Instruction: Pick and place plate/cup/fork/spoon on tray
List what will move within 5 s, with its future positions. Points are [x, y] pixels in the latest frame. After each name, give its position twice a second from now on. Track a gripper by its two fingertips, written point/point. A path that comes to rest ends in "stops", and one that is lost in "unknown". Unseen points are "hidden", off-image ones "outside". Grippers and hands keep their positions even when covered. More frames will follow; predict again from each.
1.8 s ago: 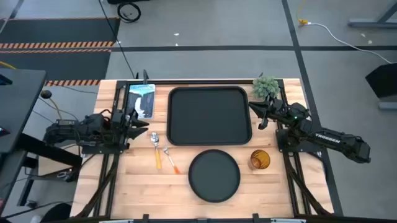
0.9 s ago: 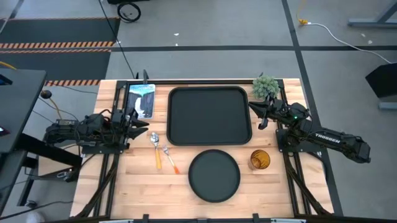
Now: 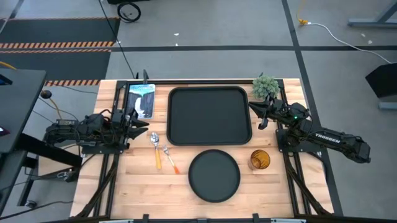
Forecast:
robot's left gripper: [149, 124]/[148, 128] [148, 123]/[148, 127] [152, 128]/[152, 132] [152, 127]/[152, 131] [151, 120]/[151, 123] [152, 121]/[152, 124] [152, 121]/[151, 124] [158, 121]/[158, 124] [166, 125]/[167, 129] [176, 132]/[176, 136] [177, 132]/[178, 136]
robot's right gripper: [249, 104]/[249, 102] [254, 98]/[254, 97] [254, 99]/[254, 98] [249, 103]/[249, 103] [238, 113]/[238, 112] [230, 119]/[231, 117] [238, 129]/[238, 127] [264, 135]/[266, 134] [269, 147]/[270, 146] [274, 157]/[275, 157] [271, 165]/[272, 165]

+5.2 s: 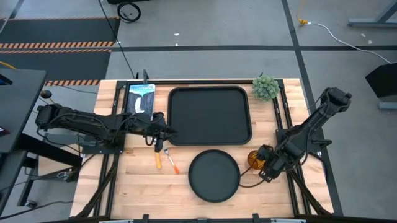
amber cup: [256, 160] [245, 154] [240, 149] [240, 149] [240, 149] [240, 149] [240, 149] [236, 149] [229, 149] [221, 149] [218, 149]
round black plate: [214, 176] [214, 176] [214, 176] [214, 176] [217, 178] [225, 184] [230, 186] stops
robot's left gripper: [177, 132]/[178, 136] [181, 132]/[181, 136] [186, 137]/[186, 140] [186, 139]/[185, 143] [187, 137]/[187, 140] [188, 136]/[188, 140] [195, 140]/[195, 144] [202, 142]/[202, 146] [201, 139]/[201, 146] [200, 144]/[200, 150] [195, 144]/[194, 150]
robot's right gripper: [266, 169]/[267, 169] [252, 161]/[252, 161] [248, 163]/[248, 163] [232, 178]/[232, 178] [233, 186]/[233, 186] [253, 192]/[253, 192] [257, 170]/[257, 170] [258, 150]/[258, 150] [241, 148]/[241, 148] [229, 150]/[229, 150] [226, 151]/[226, 151]

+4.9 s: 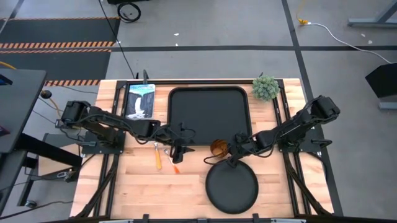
amber cup: [219, 149] [210, 151] [209, 151] [209, 151] [209, 151] [208, 151] [207, 151] [209, 154] [218, 132] [220, 109] [222, 103]
robot's left gripper: [195, 144]/[195, 150] [193, 144]/[193, 150] [197, 139]/[197, 145] [202, 134]/[204, 140] [206, 138]/[208, 145] [206, 140]/[208, 146] [206, 142]/[207, 144] [209, 145]/[209, 145] [217, 123]/[217, 123] [216, 99]/[216, 99] [219, 92]/[219, 92]
robot's right gripper: [227, 151]/[227, 151] [219, 154]/[219, 154] [226, 140]/[226, 140] [235, 127]/[235, 127] [235, 135]/[235, 135] [236, 134]/[236, 133] [236, 133]/[236, 133] [237, 133]/[237, 132] [238, 125]/[238, 125] [241, 113]/[241, 113] [239, 111]/[239, 111]

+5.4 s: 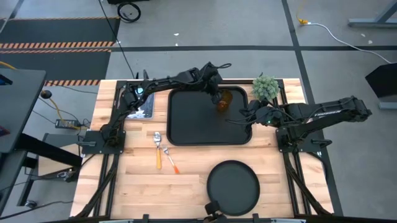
amber cup: [224, 101] [224, 101] [225, 100] [229, 98] [232, 97] stops
robot's left gripper: [220, 91]/[222, 93] [217, 89]/[218, 94] [216, 105]/[217, 109] [221, 104]/[222, 108] [225, 99]/[227, 103] [222, 109]/[223, 113] [226, 127]/[226, 131] [226, 136]/[226, 137] [226, 139]/[226, 140] [224, 141]/[224, 142] [217, 152]/[217, 153]
robot's right gripper: [239, 111]/[240, 111] [241, 111]/[241, 111] [242, 109]/[242, 109] [241, 110]/[241, 109] [241, 110]/[241, 110] [241, 111]/[241, 111] [245, 112]/[245, 112] [248, 109]/[249, 109] [249, 109]/[249, 109] [249, 110]/[249, 110] [250, 113]/[250, 113]

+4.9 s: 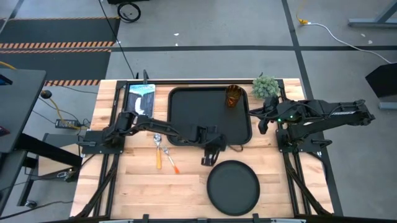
round black plate: [233, 188] [233, 188] [233, 188] [233, 188] [233, 188] [232, 188] [226, 187] [225, 166] [222, 139] [221, 132] [220, 125]
robot's left gripper: [217, 149]/[217, 150] [218, 161]/[218, 163] [218, 159]/[219, 161] [215, 163]/[218, 168] [214, 165]/[217, 169] [215, 167]/[216, 169] [216, 164]/[216, 164] [216, 141]/[216, 141] [206, 117]/[206, 117] [201, 107]/[202, 107] [200, 105]/[203, 108]
robot's right gripper: [250, 112]/[250, 112] [248, 117]/[249, 117] [247, 121]/[247, 121] [245, 127]/[245, 127] [245, 128]/[245, 128] [245, 128]/[245, 128] [245, 128]/[245, 128] [247, 127]/[247, 127] stops

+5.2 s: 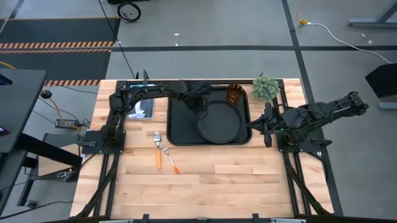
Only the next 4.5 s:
robot's left gripper: [197, 110]/[200, 113] [194, 141]/[196, 145] [191, 161]/[193, 165] [181, 160]/[184, 164] [165, 155]/[167, 159] [159, 154]/[162, 157] [164, 157]/[168, 158] [171, 153]/[177, 153] [176, 157]/[181, 158] [173, 155]/[178, 155]
robot's right gripper: [247, 126]/[247, 125] [246, 125]/[246, 125] [243, 130]/[243, 130] [237, 130]/[237, 130] [231, 127]/[231, 127] [230, 126]/[230, 126] [230, 127]/[230, 127] [230, 124]/[230, 124] [230, 127]/[230, 127] [230, 129]/[230, 129]

